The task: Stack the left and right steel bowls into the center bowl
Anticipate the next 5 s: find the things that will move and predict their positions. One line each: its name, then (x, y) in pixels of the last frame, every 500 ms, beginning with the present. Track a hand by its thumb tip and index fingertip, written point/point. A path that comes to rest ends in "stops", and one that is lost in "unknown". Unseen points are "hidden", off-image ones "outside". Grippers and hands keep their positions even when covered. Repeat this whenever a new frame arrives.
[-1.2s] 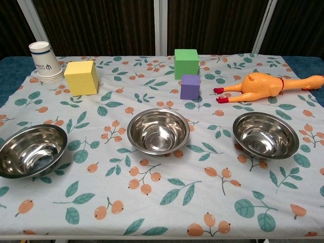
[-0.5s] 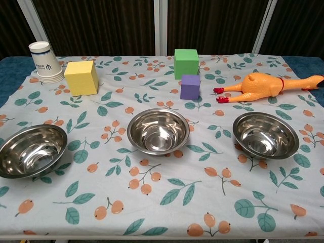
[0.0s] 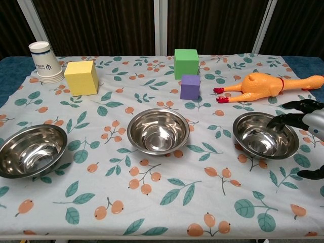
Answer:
steel bowl: (266, 136) (266, 136) (262, 133) (257, 129) (253, 119) (205, 106) (167, 112) (157, 128) (156, 132) stops
right robot hand: (298, 174)/(268, 127) (275, 165)/(256, 140) (265, 158)/(255, 145) (263, 147)/(257, 139) (261, 135)/(256, 126) (217, 123)/(210, 113) (181, 127)/(172, 119) (193, 149)/(157, 113) (211, 120)/(171, 58) (255, 61)/(264, 19) (277, 48)/(298, 13)

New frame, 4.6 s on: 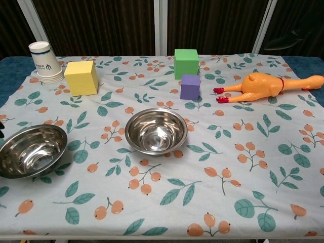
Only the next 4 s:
steel bowl: (32, 151) (32, 151) (31, 151) (32, 151) (44, 150) (61, 141) (105, 113) (153, 120) (157, 130)
right robot hand: (265, 48)/(286, 13) (280, 49)/(301, 13) (285, 49)/(306, 14) (291, 52)/(311, 17) (294, 54)/(315, 19) (300, 50)/(319, 18) (311, 26)/(323, 5) outside outside
left robot hand: outside (0, 181)/(24, 165) (0, 185)/(24, 170) (22, 181)/(24, 168) (24, 177)/(26, 166) (34, 167)/(35, 157) (80, 139)/(79, 129) (124, 138)/(129, 127) (119, 137)/(131, 118)

